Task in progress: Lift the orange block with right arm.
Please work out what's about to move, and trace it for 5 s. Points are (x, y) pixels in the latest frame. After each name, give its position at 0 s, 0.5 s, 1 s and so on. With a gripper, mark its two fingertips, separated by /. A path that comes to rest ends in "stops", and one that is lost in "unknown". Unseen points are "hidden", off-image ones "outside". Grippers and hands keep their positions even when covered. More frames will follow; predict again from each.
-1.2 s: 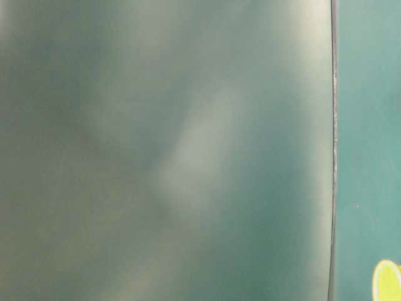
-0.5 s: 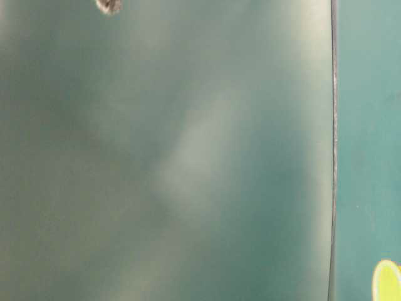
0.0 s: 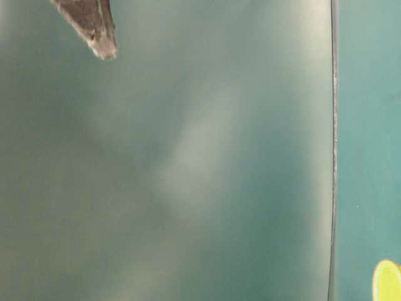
black robot gripper: (108, 57)/(111, 55) (136, 100)/(139, 97) (222, 129)/(222, 133) (294, 154)/(293, 164) outside outside outside outside outside outside (392, 211)/(383, 209)

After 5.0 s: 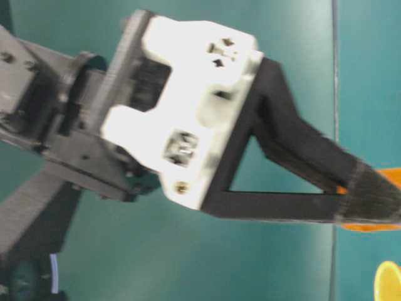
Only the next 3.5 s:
orange block: (371, 199) (291, 197) (276, 196) (276, 195) (277, 194) (277, 192) (279, 185) (279, 184)
black robot gripper: (400, 212)/(392, 209) (311, 206)/(304, 204) (294, 204)/(289, 203) (295, 204)/(289, 202) (295, 202)/(290, 200) (296, 200)/(290, 198) (298, 193)/(293, 191) (298, 193)/(293, 191)

